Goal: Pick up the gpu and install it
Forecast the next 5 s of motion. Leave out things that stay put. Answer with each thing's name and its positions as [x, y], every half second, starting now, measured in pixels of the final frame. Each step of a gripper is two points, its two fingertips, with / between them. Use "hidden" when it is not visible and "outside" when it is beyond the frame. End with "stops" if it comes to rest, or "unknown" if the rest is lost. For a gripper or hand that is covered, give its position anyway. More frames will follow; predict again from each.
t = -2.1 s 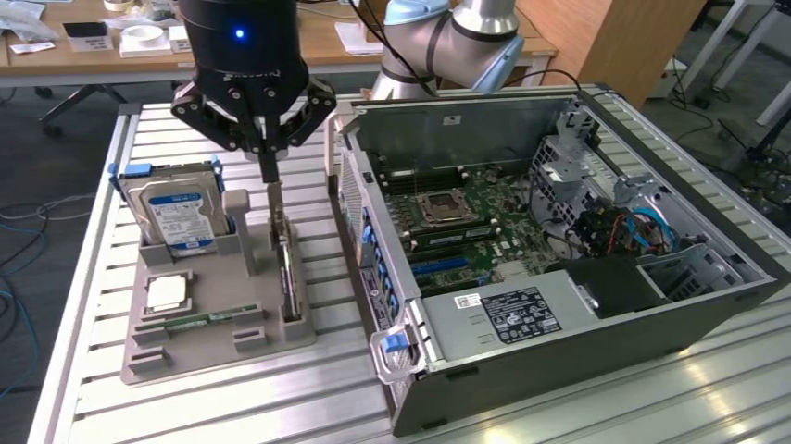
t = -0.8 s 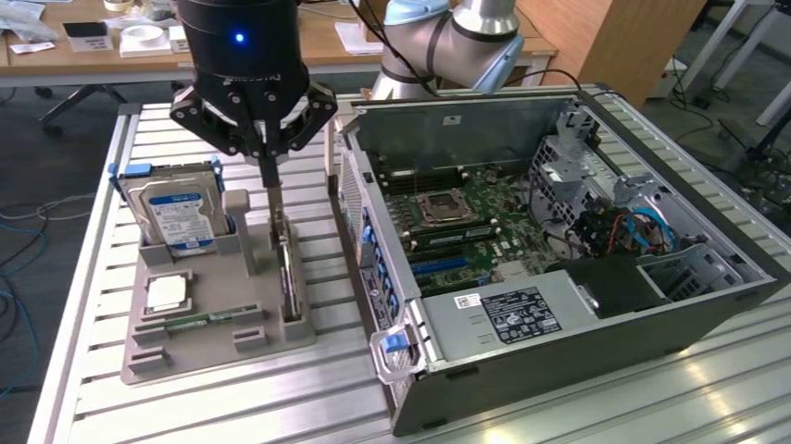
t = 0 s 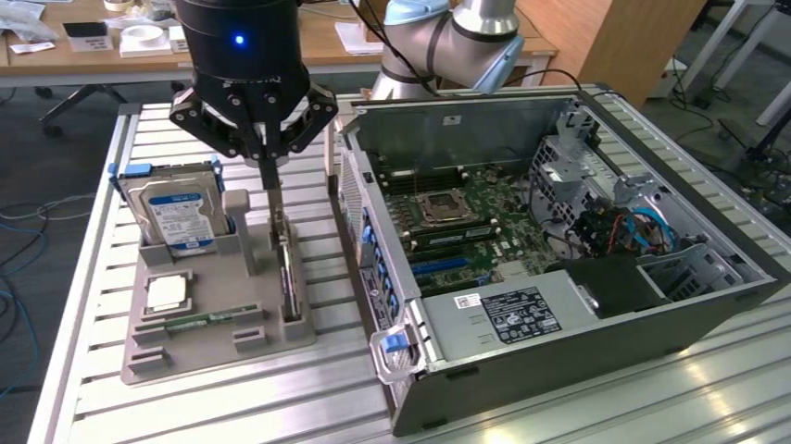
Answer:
gripper: [271, 183]/[271, 183] [271, 183]/[271, 183] [271, 186]/[271, 186] [271, 191]/[270, 191] [271, 197]/[270, 197] [270, 201]/[269, 201] [267, 203]/[266, 203] [267, 203]/[266, 203] [267, 203]/[266, 203] [267, 203]/[265, 203] [279, 202]/[254, 204]

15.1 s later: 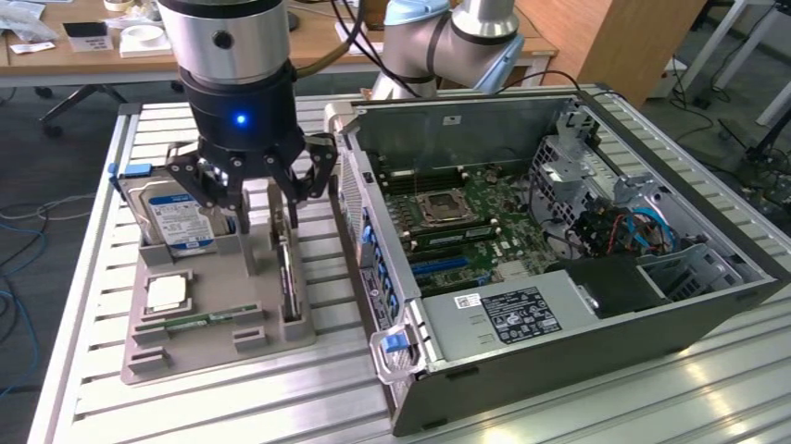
gripper: [292, 223]/[248, 227] [292, 226]/[248, 230] [292, 226]/[248, 230] [292, 226]/[248, 230] [292, 227]/[249, 231] [292, 231]/[249, 235] [293, 234]/[250, 238] stops

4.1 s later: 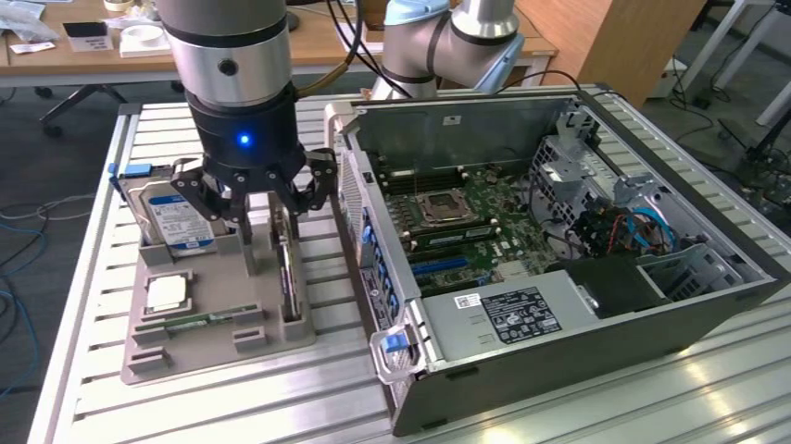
gripper: [293, 234]/[250, 238] [293, 236]/[251, 240] [293, 239]/[251, 243] [293, 239]/[252, 244] [293, 239]/[252, 244] [294, 242]/[252, 246] [294, 246]/[253, 250] [294, 247]/[253, 252] [297, 248]/[256, 252] [298, 249]/[258, 254] [299, 254]/[259, 259]

